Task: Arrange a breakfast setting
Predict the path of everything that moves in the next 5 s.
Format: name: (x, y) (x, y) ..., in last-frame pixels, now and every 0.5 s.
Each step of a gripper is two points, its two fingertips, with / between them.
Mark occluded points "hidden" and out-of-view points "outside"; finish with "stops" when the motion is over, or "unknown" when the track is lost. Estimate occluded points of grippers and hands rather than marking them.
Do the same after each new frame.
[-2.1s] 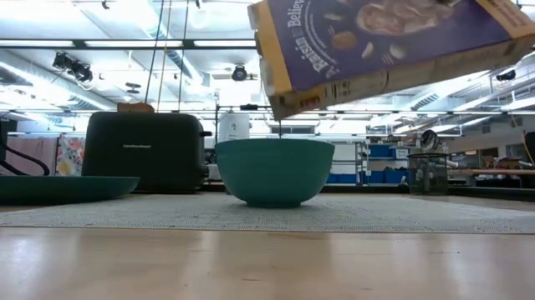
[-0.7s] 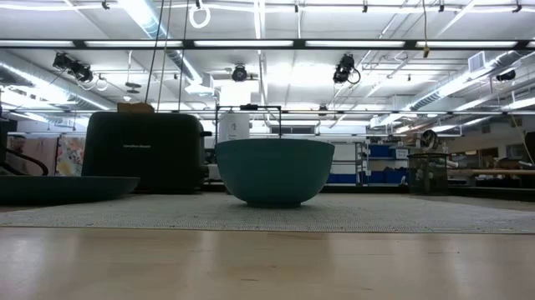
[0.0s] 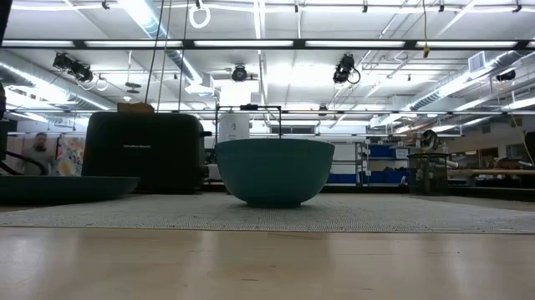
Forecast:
purple cereal box: hidden hidden hidden hidden (132, 19) (88, 90) (63, 118) hidden hidden hidden hidden
robot's left gripper: outside outside outside outside outside (44, 5)/outside outside outside outside outside outside

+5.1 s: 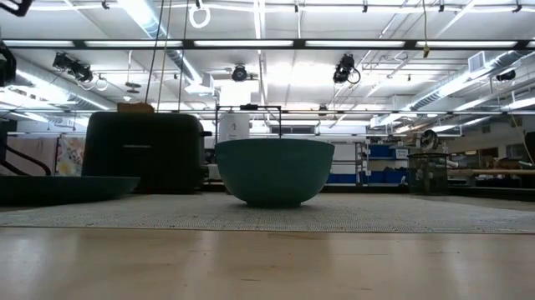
green plate: (52, 189) (52, 189) (52, 189) (52, 189) (52, 189) (52, 189) (52, 189) (52, 189) (69, 169) (87, 148) (85, 120)
robot's left gripper: outside outside outside outside outside (213, 21)/outside (153, 110)/(172, 101) (105, 171)/(131, 177) (90, 194)/(100, 198) (104, 165)/(105, 165) (46, 90)/(43, 89)

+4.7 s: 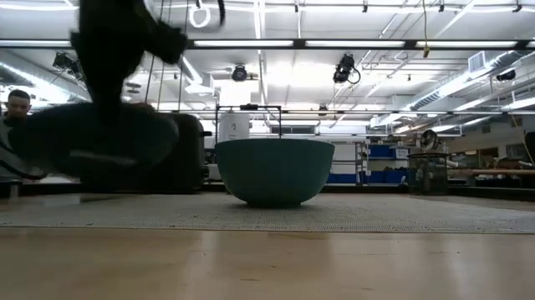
green plate: (94, 140) (89, 118) (133, 139) (187, 148) (169, 148) (147, 165) (145, 193) stops
teal bowl: (275, 171) (275, 171) (280, 171) (300, 172) stops
robot's left gripper: (105, 121)/(105, 121) (13, 78)/(9, 76) (39, 126)/(32, 126) (100, 141)/(93, 140) (72, 138)/(63, 137) (65, 142)/(34, 137) (79, 121)/(48, 110) (151, 186)/(148, 181) (120, 201)/(117, 201) (119, 189)/(118, 188) (238, 78)/(242, 66)
robot's right gripper: outside outside outside outside outside (398, 24)/(389, 44) (426, 30)/(408, 57) (472, 48)/(447, 73) (470, 44)/(446, 69) (482, 37)/(452, 66) outside

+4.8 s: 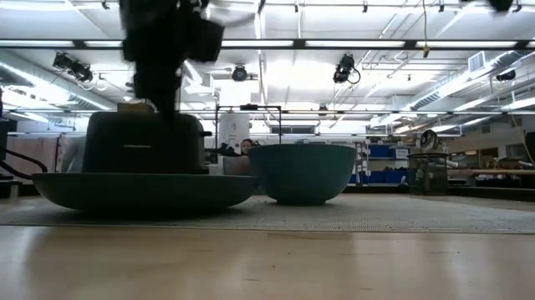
green plate: (145, 193) (145, 193) (145, 193) (145, 193) (145, 193) (145, 193) (145, 193) (145, 193) (146, 193) (147, 193) (131, 193)
pink glass of juice: hidden hidden hidden hidden hidden hidden (461, 62) (418, 100) (383, 134) (371, 149) (364, 152)
robot's left gripper: (177, 121)/(179, 113) (299, 62)/(303, 46) (301, 83)/(306, 70) (199, 120)/(203, 116) (172, 171)/(180, 169) (139, 193)/(148, 193) (135, 194)/(143, 195) (140, 188)/(147, 190) (142, 197)/(148, 200) (131, 201)/(137, 204) (125, 196)/(131, 198)
robot's right gripper: outside/(509, 17) outside outside outside outside outside (500, 13)/(499, 14) (411, 76)/(411, 76) (371, 117)/(371, 117) (367, 128)/(367, 128) (364, 130)/(364, 130)

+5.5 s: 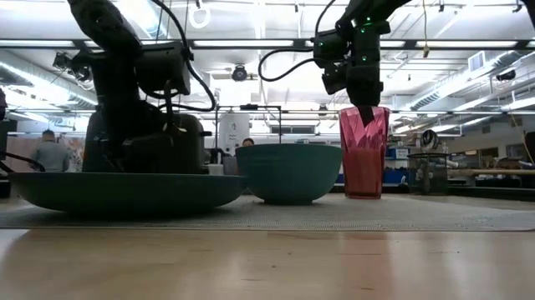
robot's left gripper: (139, 192)/(144, 194) (144, 188)/(150, 190) (167, 168)/(173, 169) (207, 119)/(213, 118) (216, 104)/(222, 102) (210, 106)/(216, 104) (204, 109)/(210, 107) (203, 109)/(209, 107) (203, 109)/(209, 107) (200, 107)/(206, 105) (201, 90)/(207, 88)

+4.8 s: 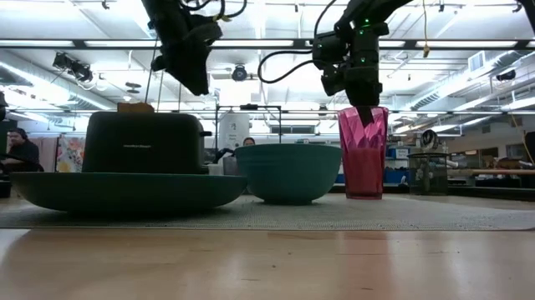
robot's left gripper: (200, 96)/(206, 93) (207, 80)/(214, 76) (208, 66)/(214, 61) (221, 34)/(227, 26) (227, 8)/outside (233, 3)/outside (233, 18)/(239, 8) (248, 26)/(248, 16) (243, 32)/(242, 23) stops
robot's right gripper: (362, 131)/(362, 131) (362, 130)/(362, 131) (368, 123)/(369, 127) (382, 80)/(393, 83) (418, 88)/(436, 87) (434, 129)/(453, 132) (426, 129)/(442, 135) (411, 112)/(426, 110) (399, 125)/(405, 120) (415, 132)/(424, 129) (424, 139)/(435, 136)

